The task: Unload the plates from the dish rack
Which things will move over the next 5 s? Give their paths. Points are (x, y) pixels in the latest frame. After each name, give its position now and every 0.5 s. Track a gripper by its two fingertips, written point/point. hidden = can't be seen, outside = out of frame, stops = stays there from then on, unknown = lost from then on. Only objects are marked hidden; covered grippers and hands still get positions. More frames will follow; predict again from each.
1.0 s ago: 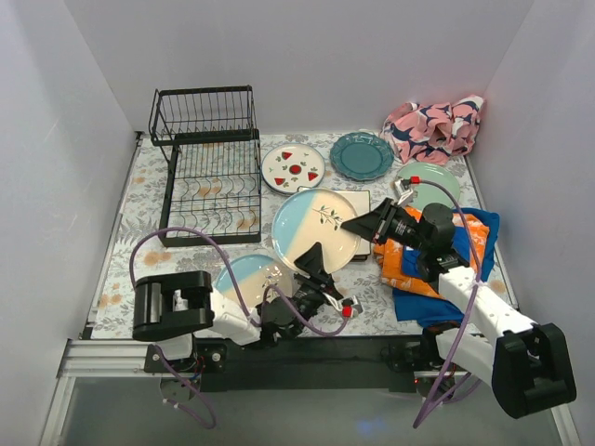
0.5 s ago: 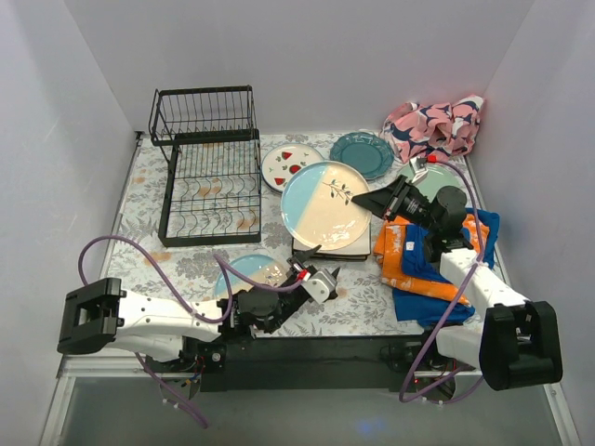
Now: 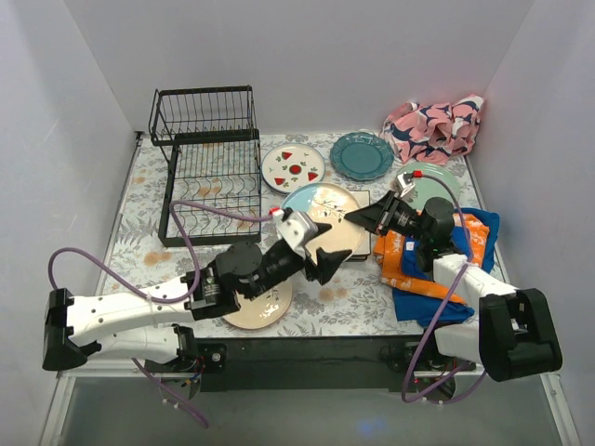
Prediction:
blue and cream plate with sprig pattern: (323, 223) (296, 264) (281, 289) (270, 292) (258, 290) (252, 290) stops
robot's left gripper: (332, 225)/(352, 248) (321, 217)/(338, 239) (295, 216)/(312, 238) (289, 205)/(307, 226) (275, 200)/(294, 219) (269, 199)/(288, 217) (272, 200)/(291, 218) (272, 200)/(291, 219) (272, 200)/(291, 219) (277, 203)/(297, 221) (272, 232)/(293, 246)
robot's right gripper: (345, 214)/(346, 215) (313, 250)/(314, 250) (297, 272)/(298, 272) (292, 275)/(293, 275) (272, 263)/(274, 263) (269, 268)/(270, 269) (272, 269)/(278, 269) (282, 269)/(289, 269) (281, 266)/(285, 266) (288, 254)/(299, 251) (339, 231)/(368, 225)

